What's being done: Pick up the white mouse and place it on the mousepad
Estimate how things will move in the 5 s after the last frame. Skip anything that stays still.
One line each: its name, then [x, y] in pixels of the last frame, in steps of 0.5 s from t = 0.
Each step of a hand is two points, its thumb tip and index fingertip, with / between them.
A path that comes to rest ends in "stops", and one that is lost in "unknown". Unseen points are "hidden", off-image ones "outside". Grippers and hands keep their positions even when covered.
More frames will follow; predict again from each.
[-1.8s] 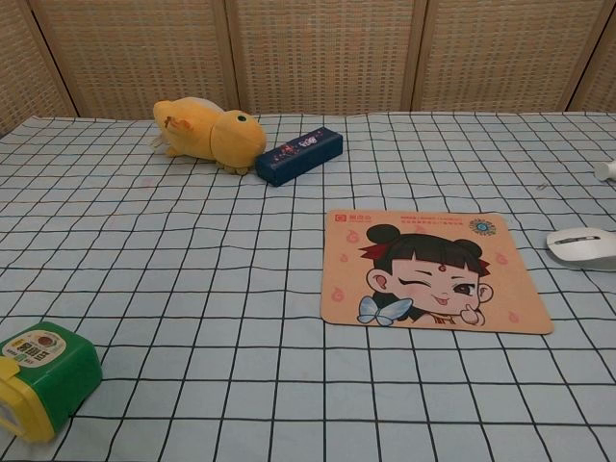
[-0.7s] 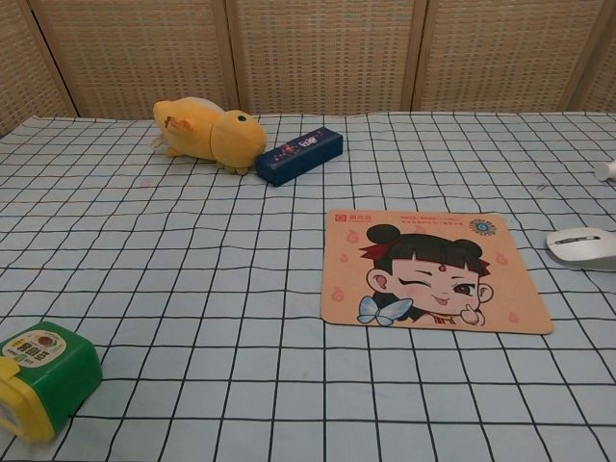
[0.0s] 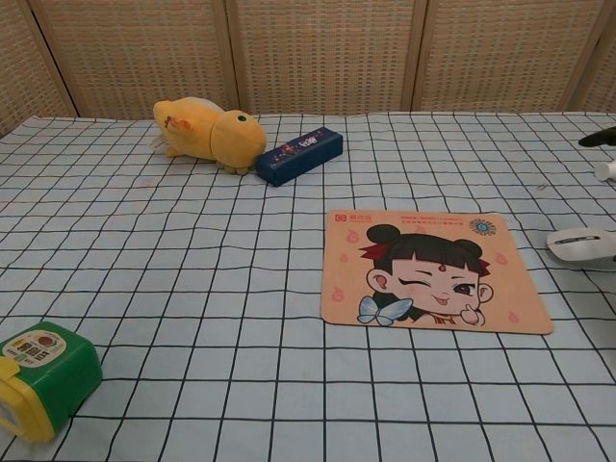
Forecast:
white computer mouse: [585, 247] [585, 247] [585, 247] [585, 244] [593, 238] [601, 234] [609, 237] [614, 240] hidden hidden hidden
five-fingered robot hand: [614, 259]/[579, 143] [592, 270]/[563, 170] [573, 273]/[550, 189] [562, 260]/[543, 191] [566, 245]/[551, 180] [569, 231]/[559, 169] [581, 221]/[573, 162] [598, 216]/[592, 159] [609, 216]/[603, 159] outside [594, 203]/[576, 126]

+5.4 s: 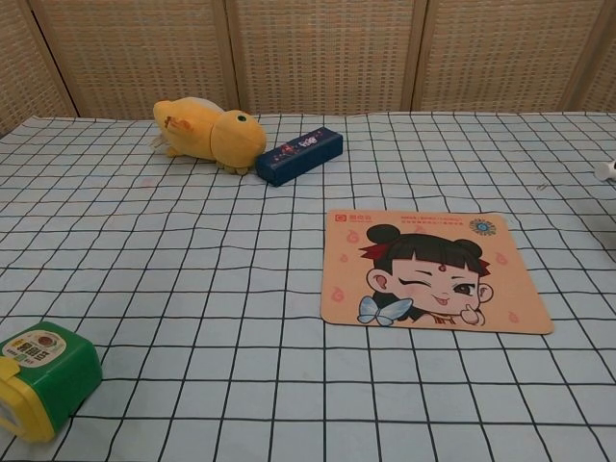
white computer mouse: hidden hidden hidden hidden hidden hidden hidden [574, 202] [496, 209] [430, 242] [427, 256]
five-fingered robot hand: outside outside outside outside outside outside outside [586, 224]/[553, 185] [517, 232]/[471, 193] [456, 262]/[403, 229] [453, 275]/[399, 243]

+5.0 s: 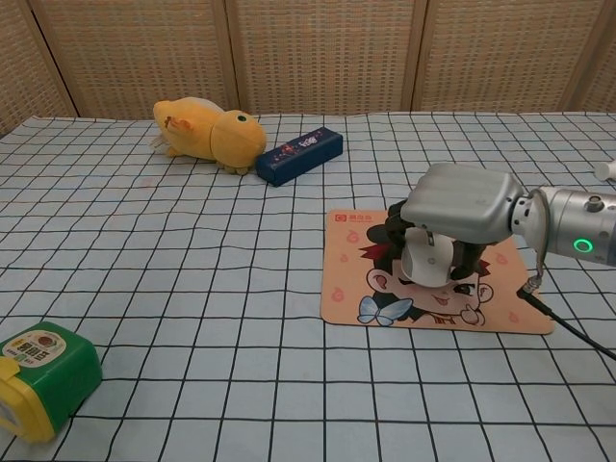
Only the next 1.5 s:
five-fingered robot hand: [453, 275]/[399, 243] [460, 276]/[394, 238] [503, 255]/[431, 198] [557, 227]/[492, 154]

